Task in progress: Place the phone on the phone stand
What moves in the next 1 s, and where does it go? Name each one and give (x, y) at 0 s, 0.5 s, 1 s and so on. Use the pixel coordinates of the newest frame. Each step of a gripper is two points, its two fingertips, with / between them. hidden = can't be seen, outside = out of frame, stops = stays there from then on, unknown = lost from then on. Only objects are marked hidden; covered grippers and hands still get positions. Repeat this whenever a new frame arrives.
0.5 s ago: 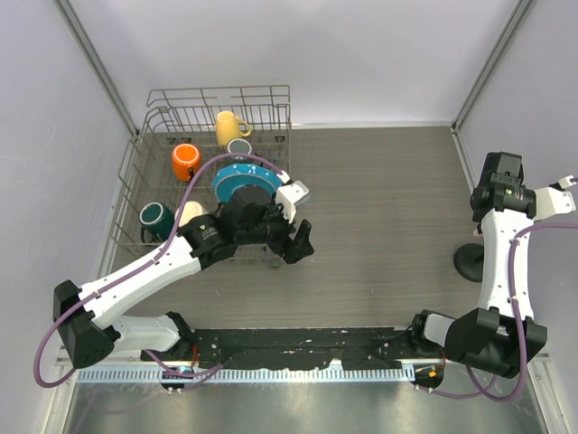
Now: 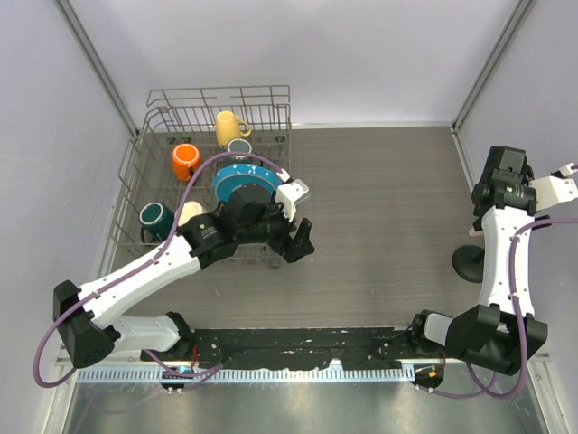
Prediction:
robot's left gripper: (297, 229)/(314, 248) (297, 230)/(315, 249) (288, 219)/(307, 239)
robot's right gripper: (503, 198)/(514, 230) (470, 160)/(505, 180) (388, 196)/(416, 204)

